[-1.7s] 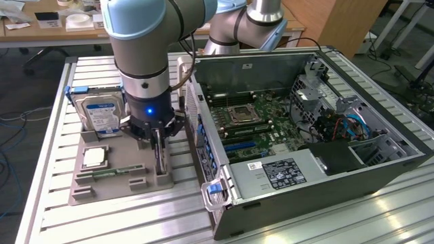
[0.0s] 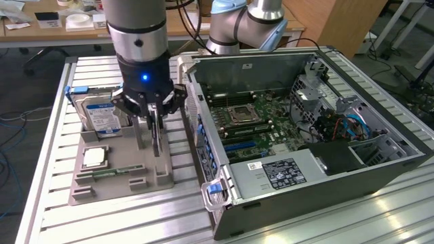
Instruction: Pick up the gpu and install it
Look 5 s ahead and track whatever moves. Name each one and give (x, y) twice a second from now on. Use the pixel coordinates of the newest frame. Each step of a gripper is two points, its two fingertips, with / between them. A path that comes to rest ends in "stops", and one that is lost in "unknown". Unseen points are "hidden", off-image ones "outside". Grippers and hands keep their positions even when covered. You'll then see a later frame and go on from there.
graphics card: (155, 129) (154, 121) (153, 113) (153, 104) (152, 98) (151, 92) (150, 88) (150, 85) (151, 84) (155, 83) (161, 82)
gripper: (160, 127)/(152, 127) (159, 119)/(151, 120) (158, 111)/(149, 112) (157, 103)/(148, 104) (157, 97)/(147, 98) (156, 92)/(146, 92) (155, 86)/(145, 87) (155, 85)/(145, 85) (156, 84)/(146, 85) (160, 84)/(150, 84) (165, 83)/(156, 84)

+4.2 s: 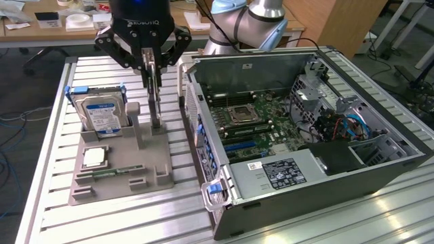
graphics card: (152, 84) (158, 83) (164, 82) (172, 81) (180, 80) (187, 79) (197, 78) (206, 77) (214, 76) (225, 75) (242, 74)
gripper: (157, 84)/(147, 85) (162, 84)/(152, 84) (168, 82)/(158, 83) (174, 82)/(164, 82) (180, 80)/(171, 81) (189, 79)/(179, 80) (197, 78)/(188, 79) (206, 77)/(197, 78) (216, 76)/(207, 77) (228, 75)/(219, 75) (245, 73)/(237, 74)

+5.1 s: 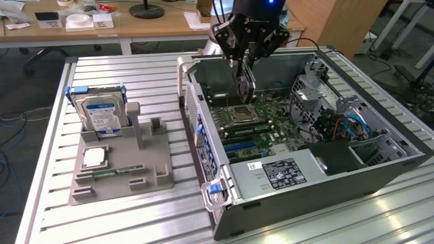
graphics card: (245, 74) (245, 74) (249, 73) (253, 73) (256, 73) (257, 73) (258, 72) (261, 72) (264, 72) (266, 72) (269, 71)
gripper: (245, 73)/(237, 74) (245, 73)/(237, 74) (249, 73)/(241, 73) (254, 72)/(246, 73) (257, 72)/(249, 72) (257, 72)/(249, 72) (259, 72)/(251, 72) (262, 71)/(255, 72) (266, 71)/(258, 72) (269, 71)/(262, 71) (272, 71)/(264, 71)

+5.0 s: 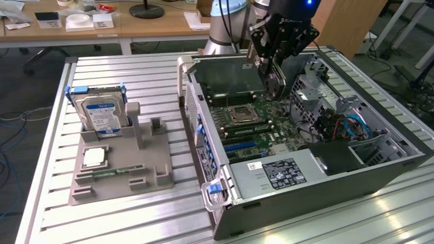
graphics card: (269, 71) (271, 71) (273, 71) (275, 70) (281, 70) (286, 69) (292, 69) (297, 68) (299, 68) (302, 67) (305, 67)
gripper: (272, 71)/(264, 71) (274, 70)/(266, 71) (275, 70)/(268, 71) (279, 70)/(271, 70) (284, 69)/(277, 70) (290, 69)/(283, 69) (296, 68)/(289, 69) (302, 68)/(295, 68) (304, 68)/(297, 68) (305, 68)/(298, 68) (310, 67)/(304, 67)

